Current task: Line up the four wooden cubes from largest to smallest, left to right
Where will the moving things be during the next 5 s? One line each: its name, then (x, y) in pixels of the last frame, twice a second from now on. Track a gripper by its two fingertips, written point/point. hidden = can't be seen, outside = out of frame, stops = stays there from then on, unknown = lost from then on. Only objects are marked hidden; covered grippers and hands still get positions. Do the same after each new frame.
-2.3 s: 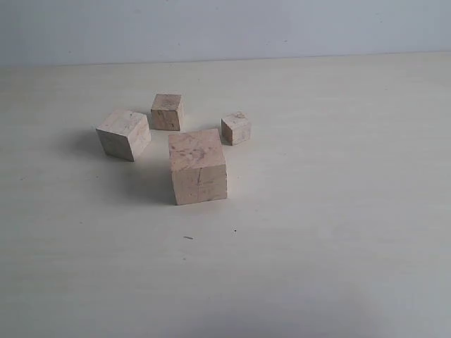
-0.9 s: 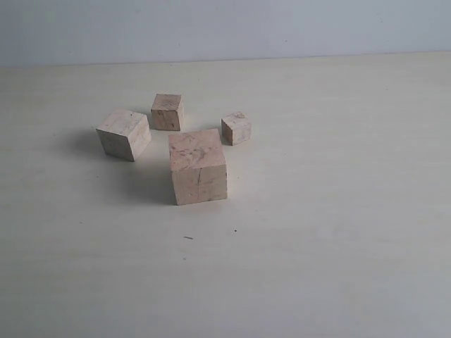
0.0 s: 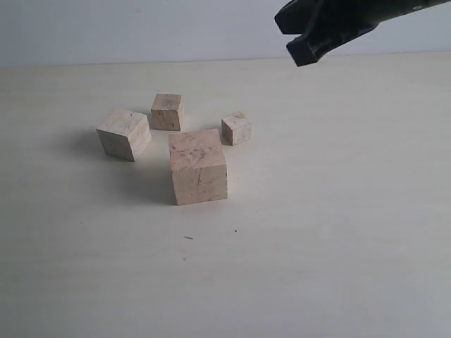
largest wooden cube: (198, 166) (198, 166) (198, 166) (198, 166) (197, 167) (195, 168) (195, 168) (195, 168) (193, 173) (146, 167) (115, 176)
robot's right gripper: (279, 27)/(279, 26) (210, 92)/(250, 59) (210, 99)/(246, 54) (203, 157)/(199, 100) (200, 181)/(191, 126) (198, 187)/(193, 134) (182, 180)/(190, 135) (191, 189)/(197, 144) (191, 185)/(197, 149) (144, 184)/(152, 143) (108, 199)/(118, 153)

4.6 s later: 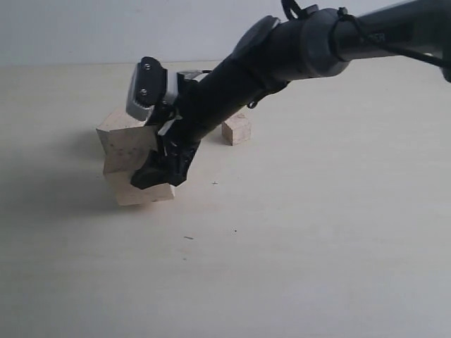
largest wooden cube: (138, 165) (116, 175) (125, 169) (137, 163) (138, 168) stops
robot's right gripper: (136, 185)/(143, 143) (110, 203)/(121, 158) (107, 201)/(123, 159) (135, 183)/(149, 145) (137, 192)/(144, 151) (135, 191)/(144, 151) (121, 173)/(135, 121) (92, 70)/(133, 26) (72, 42)/(110, 13) (90, 97)/(119, 67) (94, 122)/(123, 93)

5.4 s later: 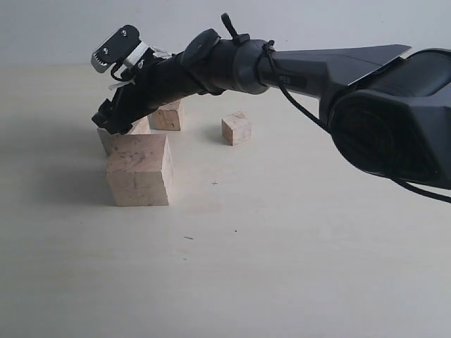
second-largest wooden cube: (124, 134) (124, 134) (130, 130) (151, 115) (155, 114) (156, 113) (155, 113) (155, 113) (154, 113) (173, 87) (193, 97)
second-smallest wooden cube: (168, 112) (168, 112) (169, 112) (180, 104) (183, 101) stops
robot's right gripper: (96, 120)/(125, 91) (96, 128)/(124, 99) (102, 128)/(122, 106) (131, 109)/(136, 105) (129, 71)/(130, 71) (132, 95)/(158, 69) (136, 118)/(156, 89) (141, 116)/(159, 86) (144, 119)/(160, 93) (138, 73)/(154, 43) (201, 111)/(204, 80)

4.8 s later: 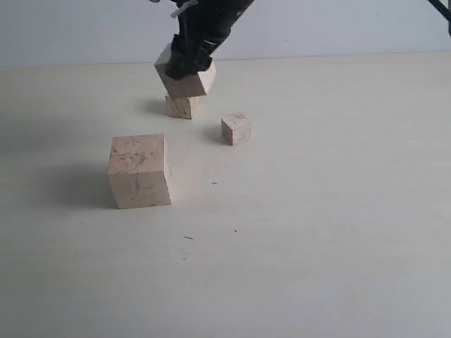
second-largest wooden cube: (185, 71) (205, 137) (199, 167) (192, 171) (187, 171) (184, 171) (185, 171) (186, 171) (185, 171) (182, 172) (182, 172)
robot's right gripper: (171, 76)/(184, 45) (200, 155)/(197, 124) (190, 177)/(189, 148) (182, 183)/(181, 155) (177, 180)/(181, 154) (178, 183)/(182, 156) (179, 167)/(184, 134) (214, 149)/(223, 117) (210, 172)/(221, 144) (212, 165)/(225, 136) (195, 65)/(219, 33)

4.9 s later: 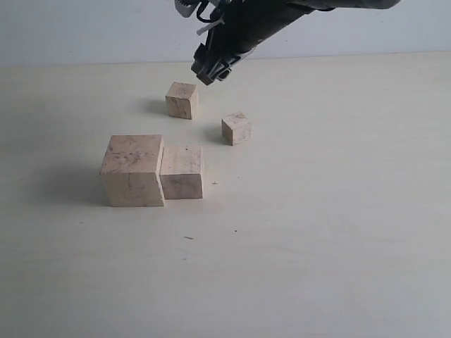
robot's right gripper: (196, 71)/(219, 40) (192, 78)/(218, 52) (200, 95)/(223, 79) (236, 63)/(249, 50) (227, 74)/(241, 58) (200, 109)/(209, 93) (144, 113)/(171, 92) (149, 73)/(189, 73) (156, 75)/(196, 83) (148, 71)/(186, 86) (158, 73)/(195, 87)

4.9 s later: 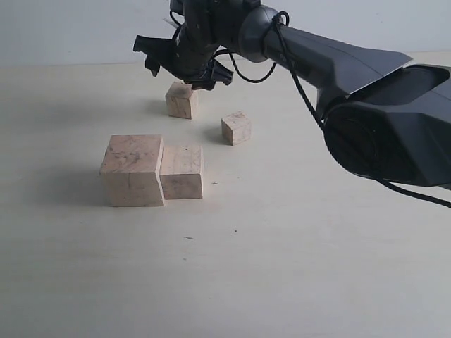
second-smallest wooden cube: (182, 100) (182, 100) (181, 99) (180, 99) (174, 83) (131, 60) (75, 35) (65, 38) (154, 111) (263, 130) (271, 149)
robot's right gripper: (157, 71)/(194, 85) (163, 82)/(199, 96) (162, 87)/(196, 102) (167, 90)/(196, 102) (154, 74)/(189, 76) (108, 77)/(149, 66) (25, 37)/(76, 22) (16, 28)/(70, 9) (106, 130)/(146, 99) (249, 135)/(284, 114) (259, 148)/(283, 126)

